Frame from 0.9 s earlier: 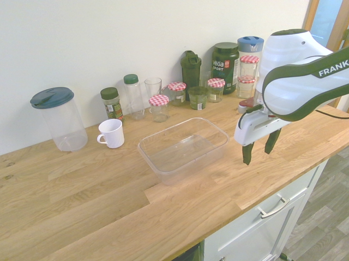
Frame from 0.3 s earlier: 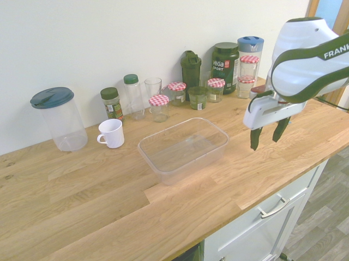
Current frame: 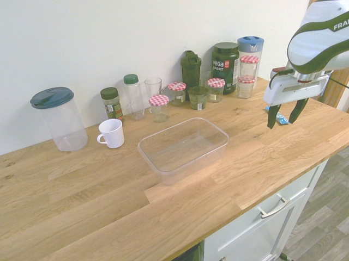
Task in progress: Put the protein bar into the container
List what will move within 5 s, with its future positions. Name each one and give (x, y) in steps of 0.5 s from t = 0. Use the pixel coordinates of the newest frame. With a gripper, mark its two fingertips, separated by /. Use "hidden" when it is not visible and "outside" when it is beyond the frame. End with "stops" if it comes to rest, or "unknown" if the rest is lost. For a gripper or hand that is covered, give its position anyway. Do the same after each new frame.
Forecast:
blue protein bar: (278, 116) (278, 116) (278, 116) (278, 116) (278, 116) (276, 116) (274, 116) (264, 102) (232, 104) (208, 121) (193, 134)
robot gripper: (270, 128)/(291, 122) (269, 112)/(289, 109) (267, 113)/(285, 110) (268, 116)/(285, 113) (269, 119)/(284, 116) (272, 119)/(281, 116) (271, 119)/(278, 115) (261, 106)/(268, 102) (228, 108)/(236, 103) (204, 124)/(212, 118) (189, 137)/(196, 131)

